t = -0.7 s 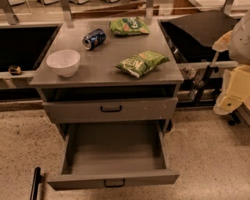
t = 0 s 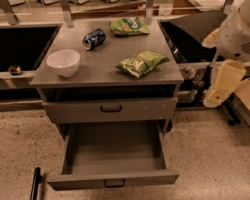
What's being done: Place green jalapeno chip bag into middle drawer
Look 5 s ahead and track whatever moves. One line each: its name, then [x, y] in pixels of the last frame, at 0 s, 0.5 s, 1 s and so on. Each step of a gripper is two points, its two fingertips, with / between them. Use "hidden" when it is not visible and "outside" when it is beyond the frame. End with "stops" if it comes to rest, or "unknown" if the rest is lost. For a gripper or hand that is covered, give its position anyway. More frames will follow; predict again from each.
green jalapeno chip bag: [142, 64] [142, 64] [142, 64] [142, 64] [140, 64] [138, 65] [137, 63] [149, 68] [152, 85] [151, 103] [150, 114]
robot gripper with yellow fingers: [204, 44]/[208, 105] [170, 37]/[178, 94] [136, 30]/[149, 84] [129, 45]/[139, 88] [128, 63]/[133, 86] [130, 73]/[132, 81] [135, 72]/[136, 76] [153, 64]/[154, 69] [159, 72]/[161, 77] [159, 84]/[161, 89] [156, 89]/[158, 93]

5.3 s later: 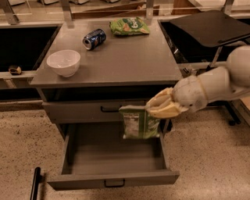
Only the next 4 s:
green jalapeno chip bag: [141, 122] [133, 131] [130, 139] [129, 144] [129, 146] [132, 147] [133, 148] [133, 150] [135, 148]
robot gripper with yellow fingers: [146, 107]/[148, 111] [137, 120]/[139, 124] [133, 127]/[135, 131] [133, 131]/[135, 134] [133, 131]/[135, 135] [135, 134]/[137, 138] [136, 136]/[138, 140] [136, 138]/[138, 141] [137, 130]/[136, 147]

